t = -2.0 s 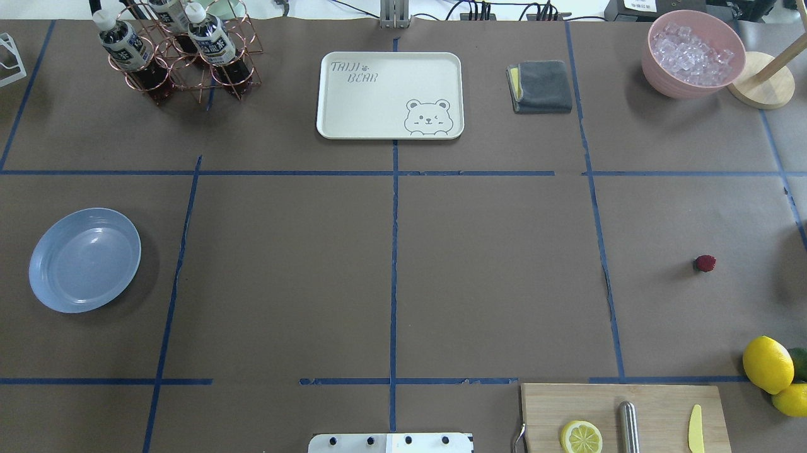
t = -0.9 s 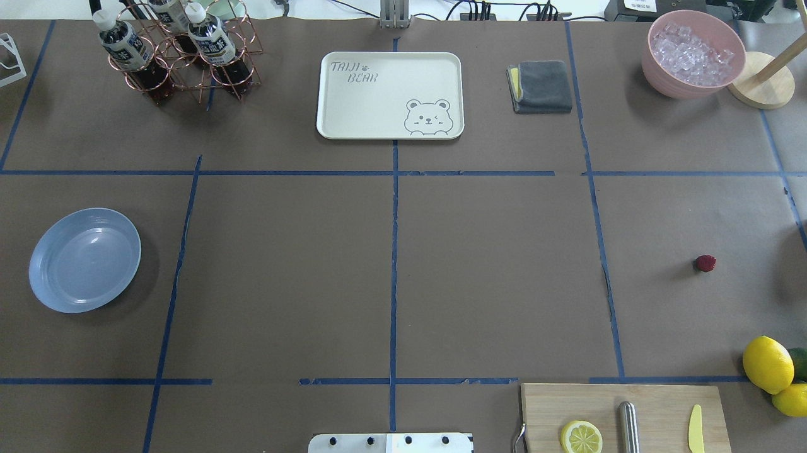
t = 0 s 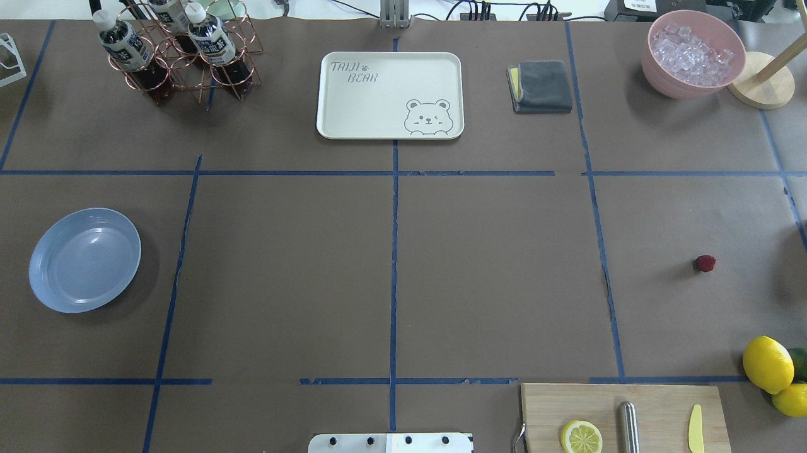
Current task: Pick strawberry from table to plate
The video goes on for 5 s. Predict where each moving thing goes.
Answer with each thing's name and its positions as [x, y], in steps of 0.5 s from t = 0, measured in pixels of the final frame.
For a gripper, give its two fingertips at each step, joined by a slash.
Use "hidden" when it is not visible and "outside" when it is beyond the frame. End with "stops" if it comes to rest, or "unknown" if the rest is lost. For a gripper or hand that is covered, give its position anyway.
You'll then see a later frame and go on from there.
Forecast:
blue plate: [84, 260] [84, 260] [84, 260] [84, 260] [84, 260] [84, 260] [84, 260] [84, 260] [86, 261] [88, 262] [116, 260]
robot's left gripper: outside outside outside outside outside/[12, 239] outside/[38, 256] [13, 253]/[50, 259] [23, 253]/[56, 258] [31, 257]/[58, 262] [49, 258]/[54, 259] [73, 248]/[75, 248]

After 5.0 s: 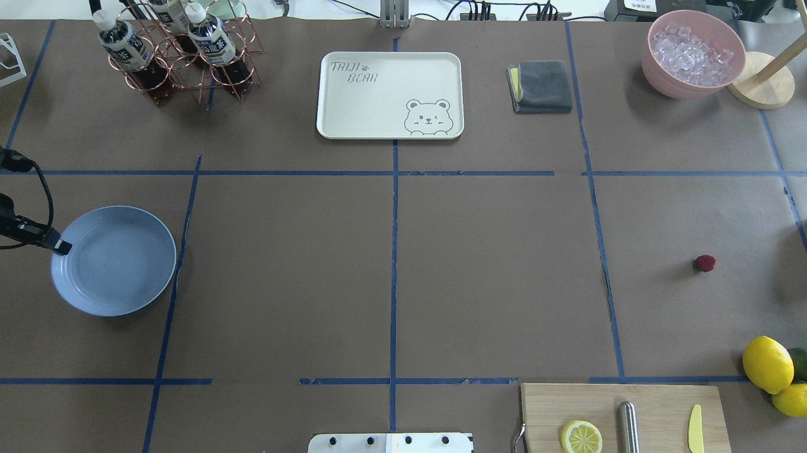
blue plate: [113, 260] [231, 227] [350, 246] [388, 259] [395, 260] stops
robot's left gripper: [72, 248]/[74, 249] [161, 219]/[163, 219] [293, 250]/[296, 249] [338, 264]/[340, 264] [345, 265]/[347, 264] [346, 264]/[350, 264] [336, 263]/[359, 259] [317, 242]/[352, 235] [312, 233]/[346, 226] stops
robot's right gripper: outside outside outside outside outside outside [806, 214]/outside [740, 244]/[782, 240] [700, 263]/[746, 266] [689, 262]/[731, 265] [684, 265]/[723, 267]

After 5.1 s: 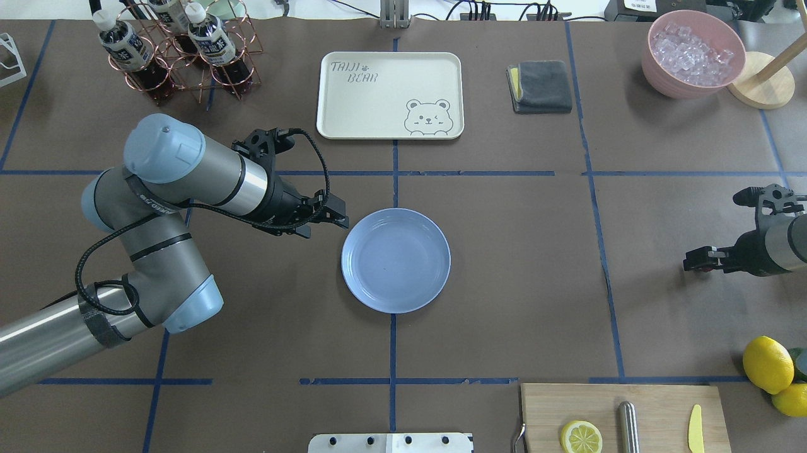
robot's left gripper: [311, 233]/[346, 224] [309, 234]/[344, 225] [309, 234]/[344, 225] [285, 221]/[320, 213] [221, 187]/[255, 186] [144, 145]/[178, 151] [126, 130]/[161, 137] stops
robot's right gripper: [685, 266]/[721, 268] [688, 267]/[713, 269] [683, 262]/[699, 263] [605, 228]/[620, 230] [483, 228]/[500, 232] [398, 253]/[415, 258] [385, 261]/[401, 266] [385, 259]/[402, 264] [390, 260]/[406, 264] [389, 260]/[408, 265] [378, 248]/[424, 261]

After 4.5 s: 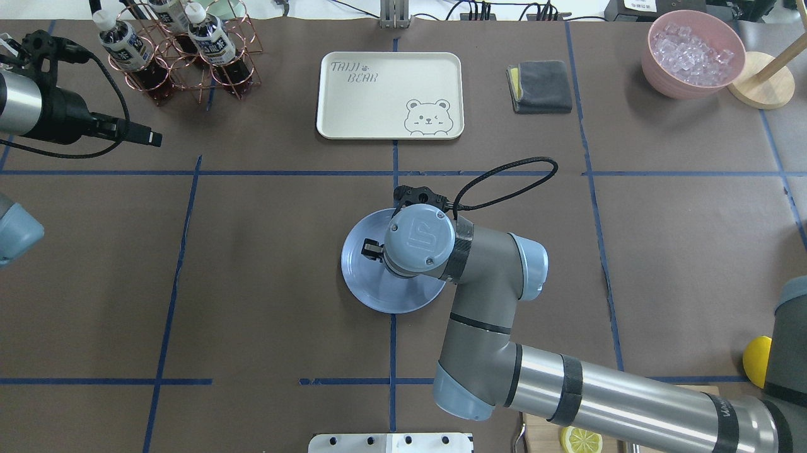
robot's left gripper: [125, 135]/[160, 141] [124, 135]/[159, 142] [87, 135]/[122, 148] outside outside outside outside outside outside outside outside
robot's right gripper: [388, 260]/[409, 265] [380, 247]/[426, 259] [486, 223]/[535, 231] [642, 197]/[693, 193] [754, 182]/[801, 173] outside outside outside outside stops

